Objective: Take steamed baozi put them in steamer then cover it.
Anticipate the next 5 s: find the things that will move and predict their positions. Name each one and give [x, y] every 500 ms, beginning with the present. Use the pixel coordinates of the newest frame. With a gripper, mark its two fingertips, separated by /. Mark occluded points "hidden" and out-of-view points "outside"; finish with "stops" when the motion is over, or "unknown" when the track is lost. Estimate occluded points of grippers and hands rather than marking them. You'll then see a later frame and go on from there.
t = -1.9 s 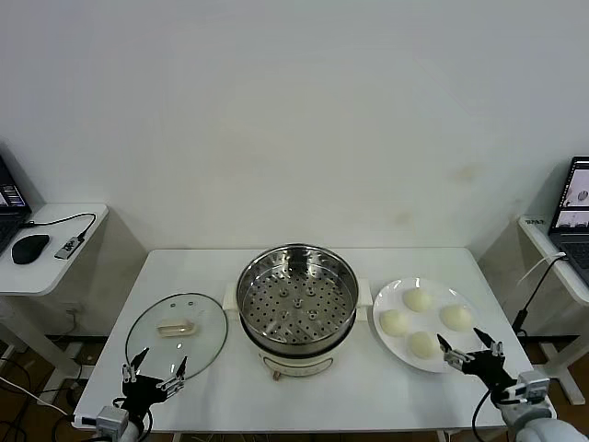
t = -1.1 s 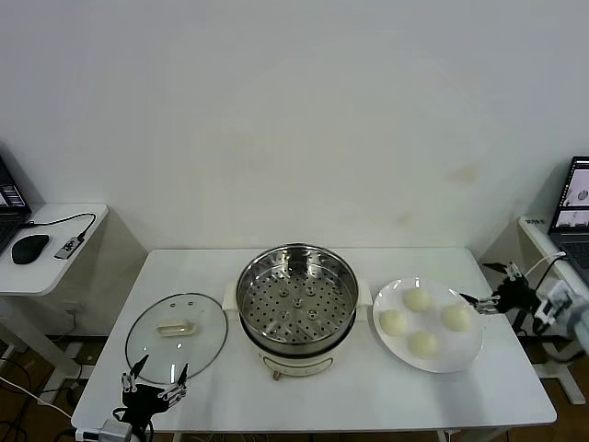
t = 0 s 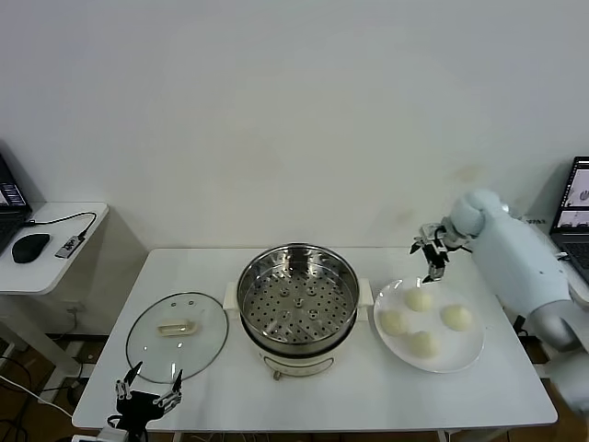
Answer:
white baozi: [418, 299] [418, 299] [418, 299] [417, 299] [418, 297] [419, 272] [373, 229] [327, 227] [305, 240] [297, 257] [292, 271]
robot's left gripper: [144, 360]/[184, 368] [148, 362]/[187, 370] [150, 364]/[189, 372] [151, 365]/[190, 374] [153, 365]/[191, 374] [157, 364]/[195, 373] [148, 364]/[188, 372] [142, 375]/[182, 382] [143, 379]/[183, 385] [145, 378]/[186, 384] [147, 379]/[188, 385]
robot's right gripper: [410, 260]/[422, 287] [416, 276]/[428, 303] [413, 284]/[424, 311] [413, 286]/[422, 313] [416, 288]/[422, 309] [413, 256]/[419, 277] [350, 213]/[362, 234] [300, 223]/[323, 237] [282, 249]/[307, 256] [277, 264]/[303, 268] [278, 275]/[303, 280]

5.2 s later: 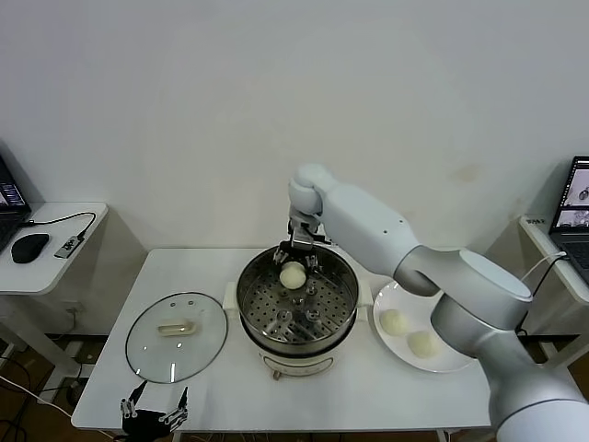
white baozi: [394, 322] [394, 322] [394, 322] [394, 322] [394, 322] [394, 322] [394, 322] [394, 320] [394, 318] [394, 316] [383, 273]
robot's left gripper: [148, 379]/[189, 385] [149, 379]/[189, 386] [150, 377]/[191, 384] [154, 376]/[194, 384] [154, 378]/[194, 385] [155, 380]/[195, 388] [157, 382]/[196, 390] [158, 383]/[197, 391] [159, 382]/[198, 390] [161, 380]/[200, 388] [157, 369]/[196, 377]
robot's right gripper: [279, 278]/[305, 283] [278, 267]/[310, 277] [312, 230]/[339, 255] [375, 239]/[386, 271] [395, 274]/[403, 305] [396, 300]/[403, 330] [395, 308]/[401, 337] [392, 310]/[398, 339] [390, 313]/[395, 337] [394, 305]/[397, 325] [380, 251]/[385, 274]

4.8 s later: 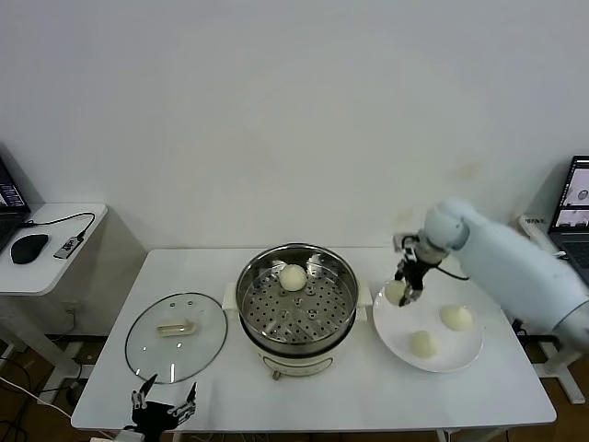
white baozi: [398, 292] [361, 244] [294, 252] [273, 279] [264, 294] [264, 300] stops
robot's left gripper: [159, 373]/[197, 381] [156, 367]/[195, 375] [149, 363]/[189, 369] [151, 362]/[191, 368] [154, 361]/[194, 367] [155, 361]/[195, 367] [155, 365]/[194, 371] [153, 365]/[193, 371] [156, 372]/[196, 378] [155, 376]/[195, 382] [157, 378]/[196, 384]
robot's right gripper: [391, 275]/[396, 296] [344, 236]/[349, 259] [284, 252]/[290, 275] [262, 278]/[268, 300] [261, 292]/[265, 313] [262, 283]/[267, 313] [311, 248]/[321, 280] [392, 269]/[405, 302] [418, 312]/[433, 344] [420, 326]/[433, 358] [418, 329]/[429, 359]

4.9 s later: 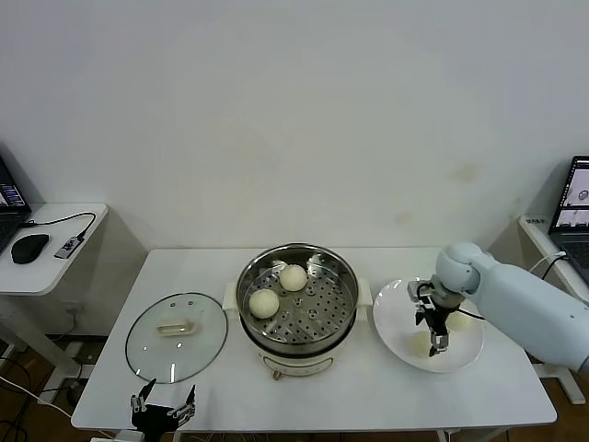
white baozi: [423, 344] [423, 344] [425, 343] [426, 335] [420, 299] [372, 276] [322, 264] [307, 286] [298, 309] [294, 322] [293, 325]
robot's left gripper: [157, 377]/[196, 383] [159, 379]/[197, 385] [161, 380]/[200, 386] [163, 378]/[201, 384] [164, 367]/[202, 373] [156, 361]/[195, 366] [152, 359]/[192, 363] [149, 359]/[189, 363] [149, 359]/[190, 363] stops
robot's right gripper: [418, 328]/[429, 359] [419, 330]/[429, 361] [421, 332]/[429, 358] [425, 327]/[432, 350] [417, 286]/[424, 309] [357, 246]/[371, 265] [307, 263]/[327, 277] [295, 290]/[318, 297] [284, 317]/[308, 318] [282, 328]/[307, 327] [274, 327]/[310, 326]

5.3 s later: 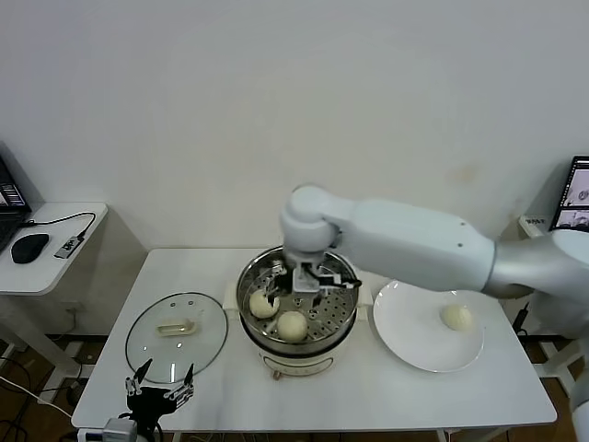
white baozi: [456, 318] [456, 318] [456, 318] [456, 318] [456, 318] [456, 318] [456, 318] [456, 317] [455, 304] [410, 289] [355, 273]
robot's left gripper: [153, 357]/[194, 362] [162, 353]/[202, 358] [158, 350]/[198, 356] [155, 360]/[195, 365] [158, 364]/[198, 369] [161, 365]/[200, 370] [161, 366]/[200, 371] [161, 367]/[200, 371] [161, 363]/[200, 368] [154, 356]/[194, 361] [150, 350]/[191, 355]
robot's right gripper: [276, 303]/[315, 307] [337, 247]/[365, 276] [422, 259]/[436, 293] [449, 287]/[459, 318] [448, 296]/[457, 326] [452, 303]/[462, 332] [453, 305]/[461, 334] [453, 307]/[459, 329] [452, 296]/[457, 317] [403, 252]/[408, 273] [336, 247]/[341, 269]

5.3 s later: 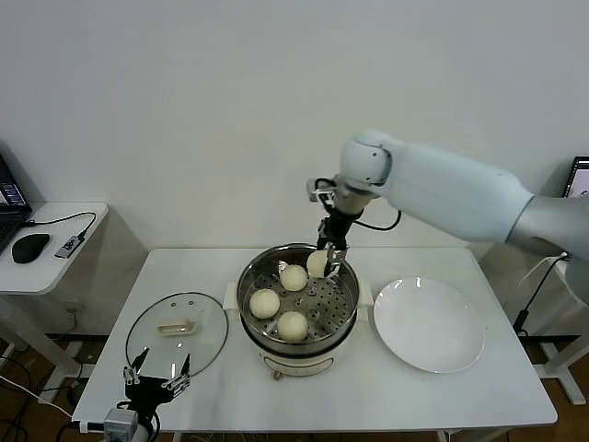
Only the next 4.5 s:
white baozi: [321, 263] [322, 279] [324, 292] [328, 297] stops
robot's left gripper: [150, 347]/[191, 352] [149, 344]/[190, 350] [149, 345]/[190, 351] [151, 345]/[192, 350] [150, 339]/[190, 340] [144, 336]/[184, 337] [137, 327]/[178, 332] [132, 317]/[167, 332] [153, 312]/[172, 332] [164, 314]/[176, 335]
robot's right gripper: [317, 259]/[323, 280] [317, 277]/[325, 298] [322, 287]/[329, 308] [327, 269]/[337, 299] [339, 217]/[334, 250] [391, 191]/[365, 215] [461, 244]/[426, 248] [479, 306]/[444, 303] [478, 326]/[442, 322] [475, 336]/[440, 332]

